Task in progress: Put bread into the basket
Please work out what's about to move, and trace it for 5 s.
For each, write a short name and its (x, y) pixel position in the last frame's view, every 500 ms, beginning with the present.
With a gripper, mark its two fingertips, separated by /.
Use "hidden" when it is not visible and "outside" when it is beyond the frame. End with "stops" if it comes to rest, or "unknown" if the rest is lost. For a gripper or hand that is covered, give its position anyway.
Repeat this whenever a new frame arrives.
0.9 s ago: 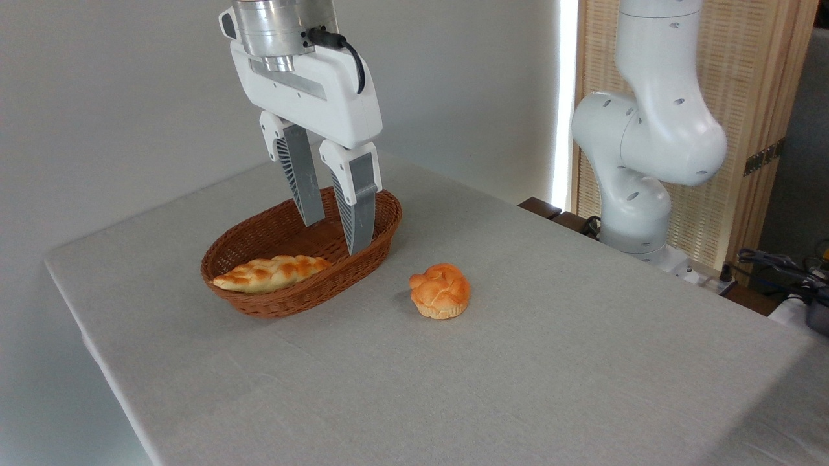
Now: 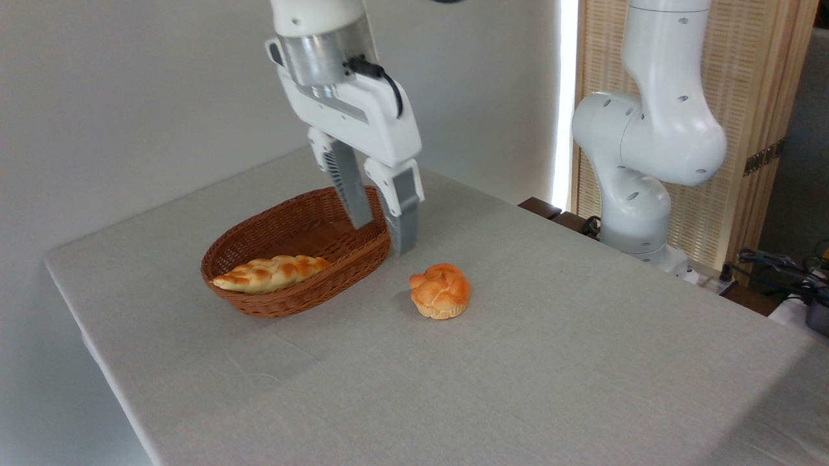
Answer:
round orange bread bun: (440, 291) (440, 291) (440, 291) (441, 292) (441, 293) (439, 292) (419, 282) (358, 244) (322, 225) (322, 232) (323, 236)
robot gripper: (364, 225)/(405, 252) (396, 244)/(430, 271) (428, 262)/(455, 290) (442, 276)/(462, 299) (446, 284)/(458, 300) (445, 286)/(453, 296) (423, 272)/(431, 281) (362, 235)/(369, 243) (322, 207)/(331, 219) (314, 194)/(330, 217) (297, 194)/(323, 224)

